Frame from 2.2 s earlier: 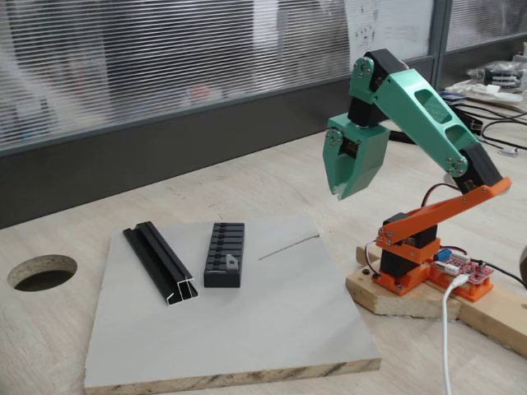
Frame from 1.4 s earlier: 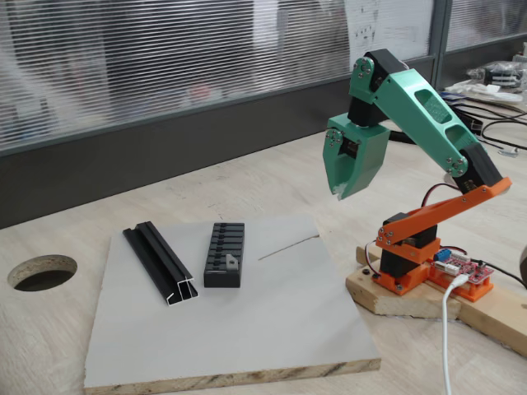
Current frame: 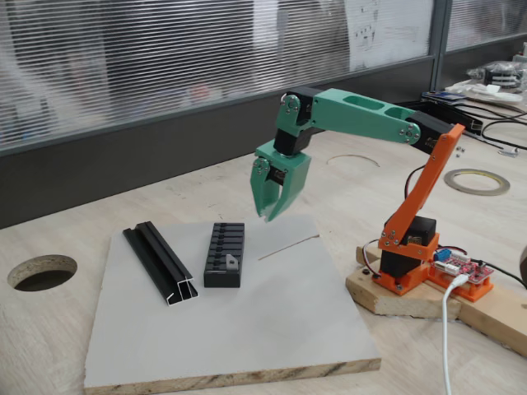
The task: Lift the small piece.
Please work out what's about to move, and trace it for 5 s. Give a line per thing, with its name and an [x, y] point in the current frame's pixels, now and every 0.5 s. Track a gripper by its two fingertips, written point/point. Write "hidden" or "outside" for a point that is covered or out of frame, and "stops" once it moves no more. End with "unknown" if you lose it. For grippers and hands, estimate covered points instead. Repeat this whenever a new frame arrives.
gripper: [266, 216]/[266, 216] [232, 216]/[232, 216] [228, 224]/[228, 224] [225, 230]/[225, 230] [219, 247]/[219, 247] [220, 263]/[220, 263] [222, 263]/[222, 263] [222, 263]/[222, 263] [222, 265]/[226, 261] [222, 265]/[232, 257] [229, 272]/[238, 264]

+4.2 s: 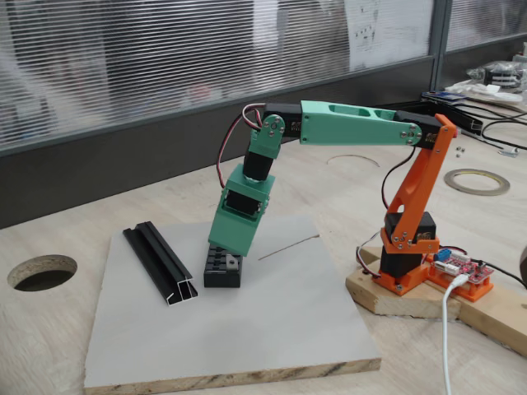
gripper: [222, 265]/[230, 258] [222, 266]/[232, 258] [230, 274]/[240, 265] [240, 272]/[249, 258] [225, 259]/[239, 241] [230, 268]/[241, 247] [217, 263]/[229, 244] [214, 277]/[221, 256] [218, 289]/[225, 266] [222, 278]/[232, 257] [222, 279]/[232, 258]

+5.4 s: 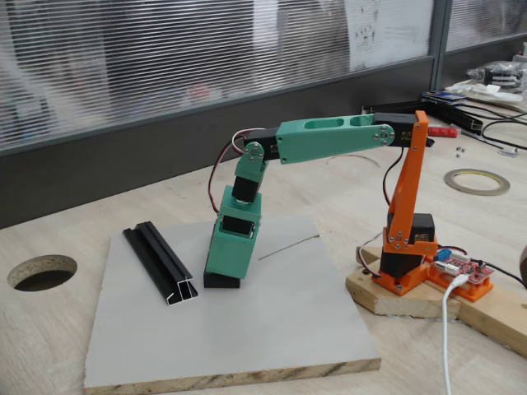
small metal bracket: hidden hidden hidden hidden hidden hidden hidden hidden [223, 249] [246, 223] [280, 210]
gripper: [222, 279]/[233, 258] [222, 279]/[233, 258] [219, 287]/[224, 275] [219, 293]/[222, 281] [219, 293]/[222, 281] [219, 293]/[221, 285] [219, 292]/[220, 289] [219, 292]/[220, 289] [219, 267]/[220, 265] [233, 227]/[234, 225] [279, 226]/[279, 224]

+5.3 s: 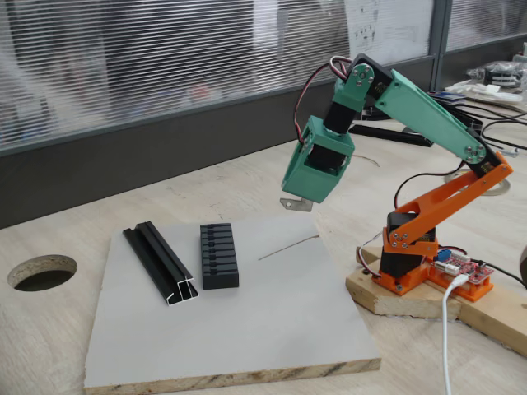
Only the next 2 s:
small metal bracket: [296, 204] [291, 201] [287, 199] stops
gripper: [294, 217]/[294, 216] [290, 215]/[291, 213] [282, 212]/[283, 210] stops

